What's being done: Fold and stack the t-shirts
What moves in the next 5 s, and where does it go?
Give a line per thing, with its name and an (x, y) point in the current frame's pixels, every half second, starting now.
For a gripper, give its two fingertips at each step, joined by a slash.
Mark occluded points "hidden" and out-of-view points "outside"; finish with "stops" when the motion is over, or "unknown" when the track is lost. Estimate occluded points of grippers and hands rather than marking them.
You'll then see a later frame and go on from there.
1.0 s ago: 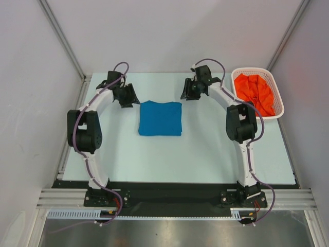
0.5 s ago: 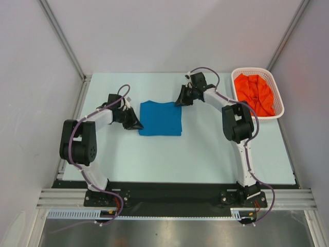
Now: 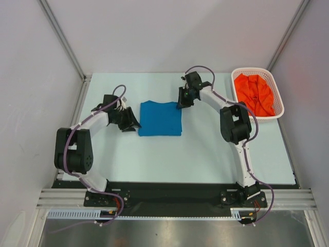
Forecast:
folded blue t-shirt: (160, 119) (160, 119) (160, 119) (160, 118) (153, 113) (128, 100) (111, 90) (108, 87) (106, 86) stops
robot's left gripper: (135, 130)/(141, 127) (132, 120)/(142, 116) (138, 119)/(147, 116) (148, 119)/(149, 118) (141, 110)/(141, 110) (115, 93)/(115, 93) (101, 90)/(101, 90) (97, 83)/(97, 83) (89, 80)/(98, 80) (98, 64)/(109, 63) (143, 114)/(158, 116)
robot's right gripper: (177, 108)/(179, 108) (168, 107)/(173, 107) (182, 109)/(187, 110) (189, 109)/(194, 110) (195, 116)/(200, 117) (194, 126)/(199, 126) (193, 127)/(198, 128) (193, 130)/(198, 130) (193, 132)/(198, 132) (196, 122)/(201, 123) (204, 121)/(217, 128)

